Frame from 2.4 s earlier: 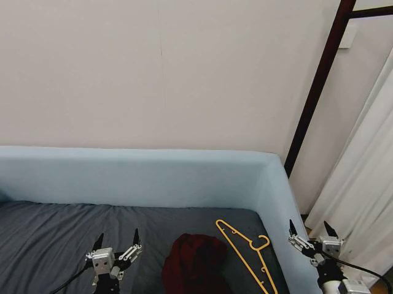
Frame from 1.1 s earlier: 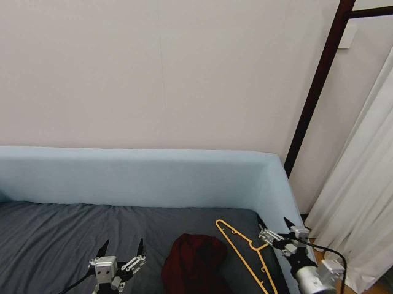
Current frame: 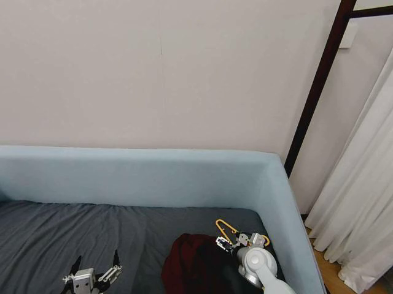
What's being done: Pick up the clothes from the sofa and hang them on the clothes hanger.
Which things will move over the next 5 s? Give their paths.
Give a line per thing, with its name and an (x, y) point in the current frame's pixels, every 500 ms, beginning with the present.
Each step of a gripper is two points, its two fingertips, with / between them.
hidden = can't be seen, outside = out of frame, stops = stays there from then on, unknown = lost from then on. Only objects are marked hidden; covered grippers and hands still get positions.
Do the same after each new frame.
dark red shirt: (195, 267) (195, 267) (195, 267) (201, 255) (203, 228) (207, 203) (212, 227) (206, 251) (200, 255) (195, 257) (195, 258)
robot's left gripper: (81, 258)/(113, 251) (79, 259)/(112, 252) (79, 260)/(111, 253) (79, 258)/(111, 251) (79, 256)/(111, 249) (80, 256)/(111, 249) (74, 256)/(106, 248) (68, 255)/(101, 248) (63, 256)/(96, 248) (67, 255)/(99, 247) (67, 255)/(99, 247)
robot's right gripper: (233, 251)/(217, 239) (227, 255)/(217, 247) (220, 246)/(218, 245) (216, 197)/(216, 197) (218, 138)/(218, 138) (237, 80)/(237, 80) (209, 137)/(209, 137) (180, 216)/(180, 216) (164, 257)/(158, 261) (175, 265)/(158, 275) (212, 257)/(191, 262)

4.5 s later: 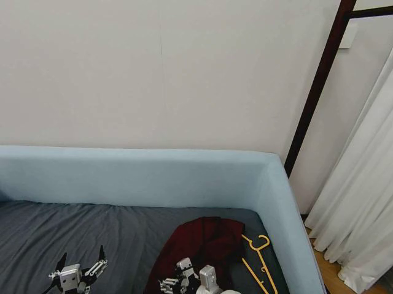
dark red shirt: (195, 257) (195, 258) (195, 258) (195, 258) (195, 258) (192, 250) (186, 236) (179, 217) (183, 208) (181, 239) (184, 255)
robot's left gripper: (67, 255)/(99, 247) (67, 255)/(99, 247) (66, 255)/(98, 248) (62, 255)/(95, 247) (63, 257)/(96, 249) (63, 257)/(96, 249) (68, 256)/(99, 249) (66, 258)/(98, 250) (67, 258)/(99, 251) (83, 256)/(112, 252) (94, 259)/(122, 258)
robot's right gripper: (175, 265)/(158, 275) (212, 257)/(191, 262) (211, 269)/(190, 270) (209, 273)/(193, 271) (198, 275)/(193, 275) (192, 253)/(192, 253) (182, 186)/(182, 186) (181, 146)/(181, 146) (194, 112)/(194, 111) (177, 190)/(177, 190) (190, 215)/(190, 215)

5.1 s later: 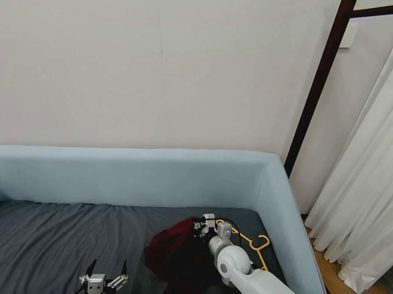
dark red shirt: (185, 257) (184, 254) (181, 248) (180, 248) (178, 249) (177, 249) (177, 249) (178, 258) (181, 258) (180, 257) (179, 252)
robot's left gripper: (97, 261)/(124, 261) (129, 240)/(150, 252) (132, 243)/(147, 262) (126, 238)/(141, 256) (133, 233)/(146, 248) (135, 234)/(141, 240) (136, 237)/(136, 237) (138, 266)/(138, 266) (123, 255)/(123, 255) (113, 258)/(113, 258) (115, 223)/(115, 223)
robot's right gripper: (195, 220)/(195, 220) (188, 212)/(187, 212) (175, 198)/(175, 198) (168, 198)/(168, 198) (159, 202)/(159, 202) (155, 203)/(155, 203) (161, 203)/(161, 203) (179, 209)/(170, 210) (172, 228)/(151, 232) (191, 216)/(171, 216) (190, 238)/(172, 252)

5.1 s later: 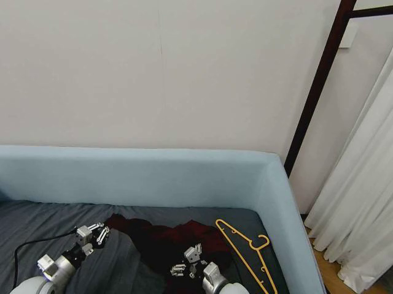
dark red shirt: (179, 251) (179, 248) (179, 248) (177, 247) (165, 234) (160, 243) (158, 257) (163, 262) (161, 263) (162, 261) (160, 259)
robot's left gripper: (117, 216)/(117, 216) (124, 203)/(124, 203) (123, 203)/(123, 204) (120, 202)/(120, 202) (102, 167)/(102, 167) (96, 151)/(96, 151) (134, 216)/(134, 216) (130, 232)/(130, 233) (103, 233)/(103, 233) (107, 226)/(107, 226) (114, 216)/(114, 216)
robot's right gripper: (187, 241)/(169, 257) (186, 240)/(169, 252) (187, 241)/(179, 245) (181, 237)/(181, 237) (178, 182)/(178, 182) (172, 184)/(172, 185) (172, 239)/(172, 239) (179, 210)/(174, 212) (186, 222)/(170, 228) (175, 250)/(155, 263) (171, 251)/(150, 261)

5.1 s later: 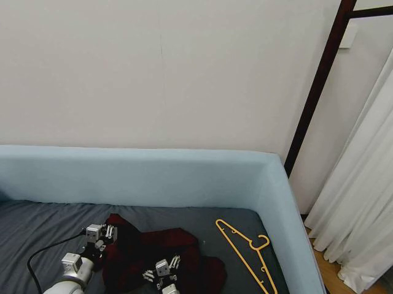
robot's left gripper: (114, 215)/(114, 215) (121, 214)/(121, 214) (123, 211)/(123, 211) (132, 210)/(132, 210) (131, 206)/(132, 206) (116, 223)/(116, 223) (117, 221)/(118, 221) (121, 214)/(121, 214) (128, 212)/(128, 212) (126, 216)/(126, 216) (120, 217)/(120, 217)
robot's right gripper: (170, 249)/(149, 259) (184, 247)/(164, 253) (172, 244)/(150, 250) (173, 239)/(151, 244) (193, 234)/(172, 234) (177, 233)/(154, 238) (168, 234)/(145, 241) (171, 245)/(150, 254) (192, 248)/(172, 253) (182, 241)/(161, 246) (165, 250)/(144, 260)

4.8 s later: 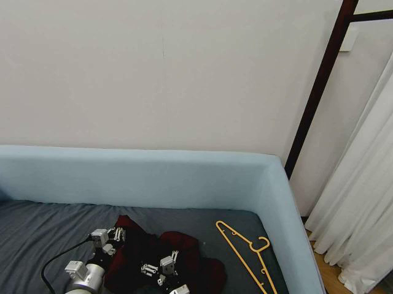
dark red shirt: (160, 259) (160, 259) (160, 259) (160, 259) (159, 254) (154, 250) (154, 249) (154, 247) (150, 245) (152, 250) (158, 258)
robot's left gripper: (123, 217)/(124, 217) (122, 218)/(123, 218) (124, 217)/(124, 217) (124, 217)/(124, 217) (124, 214)/(124, 214) (119, 202)/(119, 202) (118, 200)/(118, 200) (117, 196)/(117, 196) (114, 159)/(114, 159) (123, 193)/(123, 193) (113, 223)/(113, 223)
robot's right gripper: (164, 246)/(142, 256) (175, 253)/(153, 262) (174, 254)/(163, 257) (169, 255)/(169, 255) (159, 235)/(159, 236) (156, 228)/(156, 228) (176, 228)/(176, 228) (179, 222)/(179, 223) (198, 204)/(198, 205) (195, 221)/(195, 221) (174, 246)/(165, 253)

